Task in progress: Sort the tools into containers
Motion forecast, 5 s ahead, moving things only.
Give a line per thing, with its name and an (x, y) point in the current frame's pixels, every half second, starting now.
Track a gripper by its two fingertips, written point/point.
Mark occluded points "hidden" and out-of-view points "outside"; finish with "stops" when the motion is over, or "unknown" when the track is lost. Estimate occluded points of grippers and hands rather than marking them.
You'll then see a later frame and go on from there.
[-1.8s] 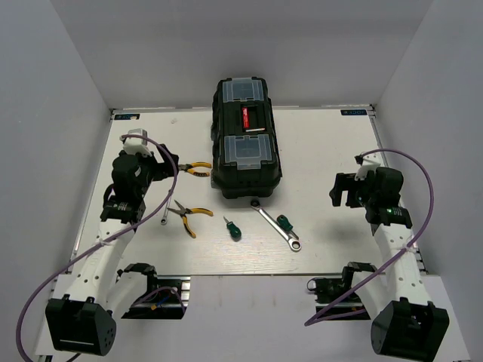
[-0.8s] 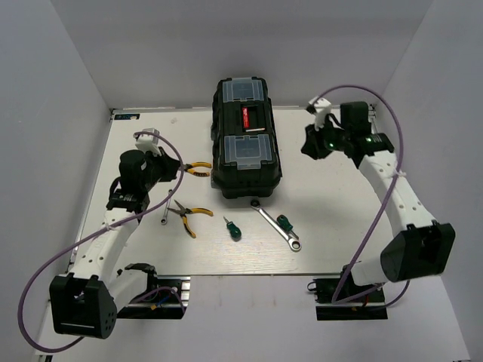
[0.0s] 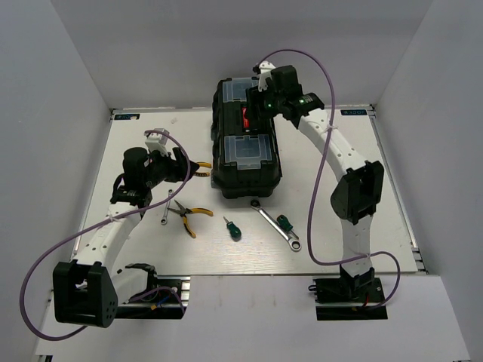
black toolbox: (246, 137) (246, 137) (246, 137) (246, 137) (246, 137) (248, 138) (245, 138) (237, 139) stops
robot's left gripper: (183, 164)/(199, 165) (183, 164)/(199, 165) (184, 164)/(200, 165) (184, 164)/(200, 165) (184, 163)/(200, 165) (184, 162)/(200, 164) (183, 162)/(199, 164) (169, 155)/(188, 157) (157, 155)/(177, 155) (147, 155)/(168, 154) (147, 156)/(168, 155)
robot's right gripper: (245, 115)/(258, 111) (251, 109)/(264, 101) (253, 112)/(266, 104) (257, 114)/(271, 106) (257, 112)/(269, 105) (258, 109)/(264, 106) (252, 107)/(257, 102) (229, 108)/(231, 102) (212, 117)/(214, 106) (209, 125)/(215, 112) (225, 120)/(235, 108)

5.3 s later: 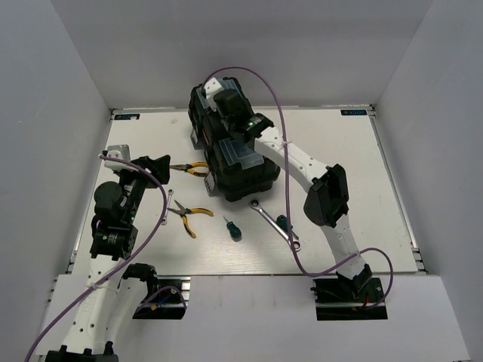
black toolbox: (234, 139) (240, 141) (247, 140) (254, 137) (271, 134) (285, 134) (291, 135) (297, 136) (298, 138) (301, 143) (303, 150)
robot's left gripper: (147, 157)/(168, 155) (169, 165)/(184, 160) (189, 169)/(202, 163) (212, 161)/(223, 154) (228, 157)/(234, 155) (235, 152)/(241, 150) stops
robot's right gripper: (227, 119)/(233, 114) (235, 118)/(241, 115) (253, 110)/(259, 107) (265, 106)/(271, 104) (294, 104)/(300, 105) (328, 112)/(334, 114) (351, 125)/(358, 125) (353, 129)/(360, 130) (353, 131)/(376, 132) (390, 98)/(421, 96) (358, 129)/(382, 127)

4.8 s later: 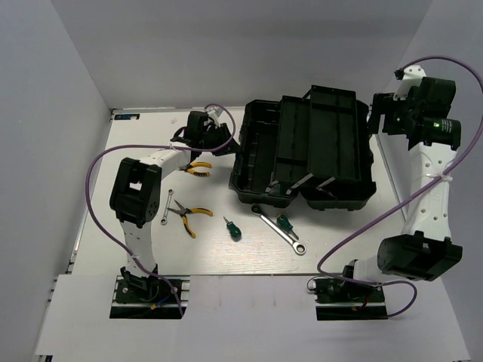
robot's left gripper: (236, 151)/(241, 149) (236, 149)/(242, 146) (233, 149)/(246, 148) (241, 151)/(247, 152) (236, 153)/(245, 153) (236, 153)/(245, 152) (233, 154)/(242, 151) (228, 156)/(243, 150) (218, 141)/(239, 136) (187, 163)/(204, 163) (176, 186)/(198, 185)
robot's right gripper: (368, 122)/(393, 121) (352, 139)/(375, 137) (347, 149)/(369, 147) (347, 148)/(368, 147) (346, 149)/(368, 147) (345, 153)/(366, 151) (344, 156)/(365, 155) (339, 158)/(362, 154) (317, 175)/(330, 165) (289, 238)/(299, 222) (284, 230)/(297, 214)

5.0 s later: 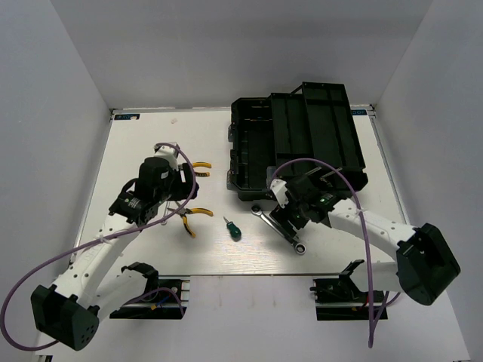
stubby green screwdriver: (287, 225) (287, 226) (288, 228) hidden hidden (285, 127) (280, 130) (280, 130) (280, 130) hidden hidden
robot's left gripper: (176, 186)/(198, 185) (176, 192)/(198, 192) (207, 210)/(224, 213) (215, 228)/(234, 229) (221, 229)/(240, 228) (224, 229)/(244, 227) (234, 227)/(244, 226) (233, 233)/(242, 233) (259, 187)/(269, 189) (289, 137)/(297, 138) (281, 129)/(290, 130)
robot's right gripper: (284, 230)/(297, 214) (282, 226)/(291, 215) (282, 231)/(287, 224) (263, 202)/(267, 195) (273, 138)/(281, 132) (278, 121)/(287, 118) (279, 132)/(298, 125) (296, 147)/(316, 141) (312, 172)/(312, 172) (309, 205)/(309, 205) (306, 215)/(311, 210)

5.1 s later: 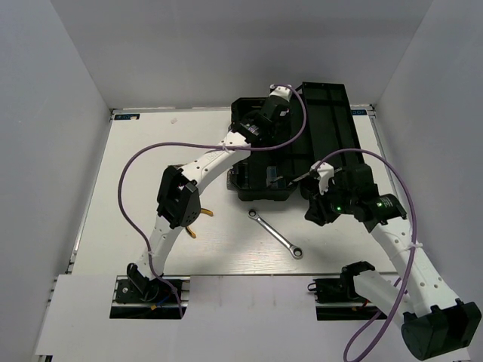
large silver wrench: (275, 234) (275, 234) (275, 234) (275, 234) (275, 234) (273, 235) (275, 238) (276, 206) (301, 159) (321, 125) (326, 133)
robot's left gripper: (281, 128)/(290, 129) (278, 132)/(294, 134) (271, 132)/(289, 135) (186, 175)/(211, 174) (176, 206)/(202, 201) (172, 226)/(197, 216) (172, 227)/(196, 217) (169, 226)/(194, 215) (169, 219)/(194, 209) (164, 195)/(189, 187) (157, 197)/(180, 191)
robot's right gripper: (305, 216)/(312, 210) (303, 218)/(313, 209) (300, 230)/(306, 221) (281, 246)/(285, 233) (274, 241)/(281, 228) (271, 236)/(273, 233) (275, 241)/(276, 237) (264, 205)/(266, 201) (305, 129)/(309, 126) (319, 129)/(324, 127) (317, 129)/(333, 125)

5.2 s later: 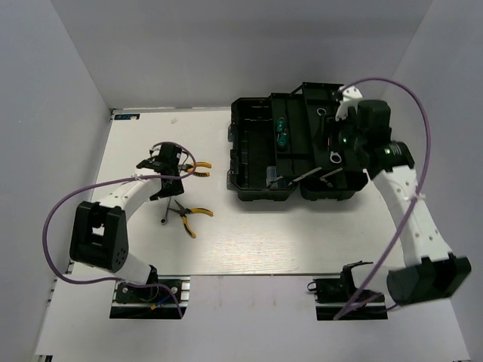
small silver wrench: (167, 207) (167, 207) (167, 207) (168, 207) (170, 206) (163, 202) (162, 193) (179, 165) (228, 127) (290, 114) (315, 114)
robot's left gripper: (156, 198)/(174, 194) (159, 205)/(173, 203) (162, 207)/(171, 205) (167, 207)/(172, 206) (167, 205)/(170, 204) (153, 201)/(156, 200) (158, 189)/(161, 188) (172, 167)/(175, 166) (228, 118)/(231, 118) (295, 117)/(297, 117) (322, 109)/(323, 109)
robot's right gripper: (313, 139)/(328, 135) (303, 166)/(316, 162) (304, 166)/(317, 162) (304, 166)/(317, 162) (305, 166)/(318, 162) (305, 168)/(318, 164) (305, 168)/(318, 164) (305, 169)/(318, 165) (318, 163)/(332, 160) (356, 155)/(370, 157) (363, 157)/(377, 160)

